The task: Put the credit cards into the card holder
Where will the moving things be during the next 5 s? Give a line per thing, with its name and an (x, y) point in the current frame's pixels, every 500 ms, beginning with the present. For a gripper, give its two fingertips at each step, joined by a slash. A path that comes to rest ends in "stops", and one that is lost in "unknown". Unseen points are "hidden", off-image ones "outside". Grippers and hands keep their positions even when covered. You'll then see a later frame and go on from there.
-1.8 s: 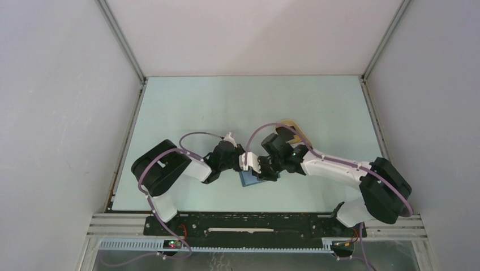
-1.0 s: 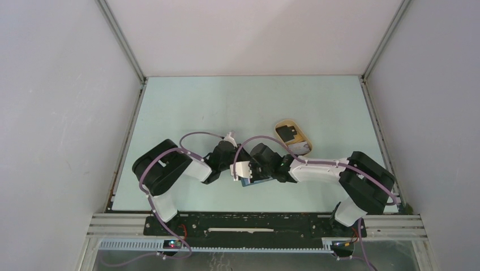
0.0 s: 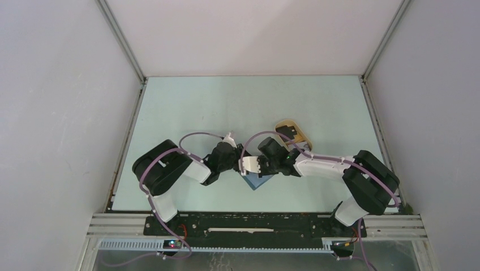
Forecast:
robot's left gripper: (256, 163)/(259, 161) (252, 165)/(255, 163) (254, 164)/(255, 164) (253, 168)/(253, 168) (253, 168)/(253, 168) (253, 168)/(253, 168) (253, 167)/(254, 166) (247, 150)/(251, 151) (221, 140)/(237, 144) (233, 163)/(237, 163) (242, 162)/(246, 161)
robot's right gripper: (264, 166)/(264, 166) (267, 164)/(267, 164) (262, 174)/(262, 174) (263, 172)/(263, 172) (264, 171)/(264, 171) (265, 167)/(265, 167) (266, 163)/(266, 163) (267, 162)/(267, 161) (275, 165)/(274, 163) (276, 175)/(276, 175) (267, 180)/(267, 180)

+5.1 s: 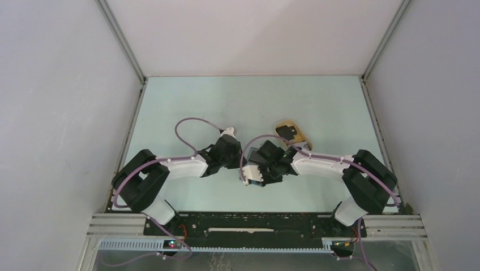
robot's left gripper: (241, 162)/(246, 162) (239, 130)/(251, 135) (242, 123)/(258, 132) (245, 128)/(260, 137) (247, 132)/(262, 141) stops
robot's right gripper: (268, 180)/(268, 180) (284, 145)/(290, 128) (283, 131)/(289, 129) (286, 128)/(291, 128) (288, 132)/(294, 133) (287, 135)/(292, 135) (286, 136)/(291, 135) (285, 135)/(291, 134) (286, 135)/(291, 133) (285, 135)/(291, 133) (284, 131)/(288, 130)

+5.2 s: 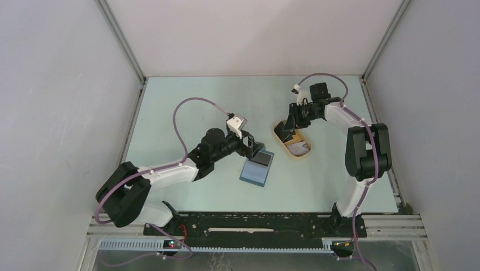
black credit card: (283, 131) (283, 131) (284, 130) (288, 126) (295, 118) (293, 118) (291, 119) (290, 120) (288, 121) stops
robot's left gripper: (250, 134)/(264, 144) (250, 134)/(264, 145) (250, 135)/(264, 145) (251, 127)/(265, 138) (267, 114)/(275, 114) (283, 119)/(287, 117) (287, 121)/(290, 120) (289, 121)/(290, 120) (288, 122)/(288, 122) (286, 123)/(286, 123) (285, 125)/(285, 125)
robot's right gripper: (284, 129)/(287, 129) (282, 132)/(285, 132) (286, 133)/(286, 133) (292, 130)/(292, 130) (298, 121)/(298, 121) (297, 122)/(297, 122) (294, 123)/(294, 123) (293, 124)/(293, 124) (292, 126)/(293, 127) (293, 126)/(295, 127) (291, 129)/(291, 129)

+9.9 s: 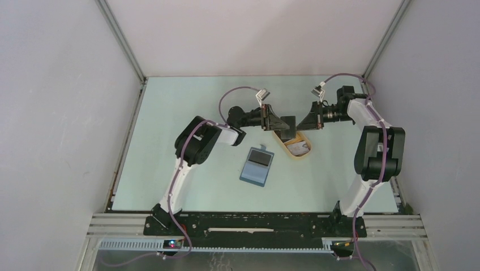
black credit card: (288, 127) (282, 161) (280, 192) (281, 199) (281, 201) (281, 201) (281, 201) (281, 201) hidden hidden hidden
black credit card: (285, 134) (291, 129) (291, 129) (289, 133) (290, 136) (294, 140) (296, 143) stops
robot's left gripper: (291, 127)/(291, 127) (294, 126)/(294, 126) (294, 127)/(294, 127) (291, 131)/(291, 131) (287, 131)/(290, 131) (271, 121)/(276, 123) (253, 175)/(258, 178) (254, 179)/(257, 181) stops
robot's right gripper: (295, 129)/(295, 129) (298, 132)/(298, 132) (300, 132)/(300, 132) (301, 130)/(301, 130) (302, 129)/(302, 129) (292, 150)/(293, 143) (291, 198)/(282, 183) (291, 208)/(277, 193) (290, 212)/(277, 198) (288, 212)/(276, 196) (285, 212)/(274, 197)

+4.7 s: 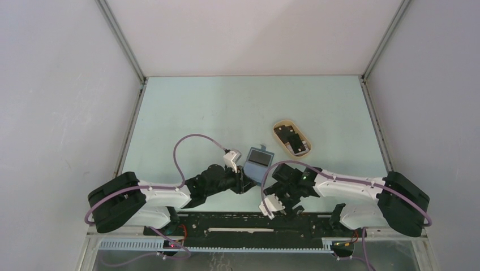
robot's left gripper: (253, 180)/(256, 182) (253, 181)/(256, 182) (253, 181)/(256, 183) (255, 183)/(258, 185) (261, 195)/(263, 196) (265, 195)/(268, 196) (277, 188)/(278, 188) (279, 190)/(279, 190) (283, 192)/(283, 192) (285, 195)/(285, 195) (285, 197)/(285, 197)

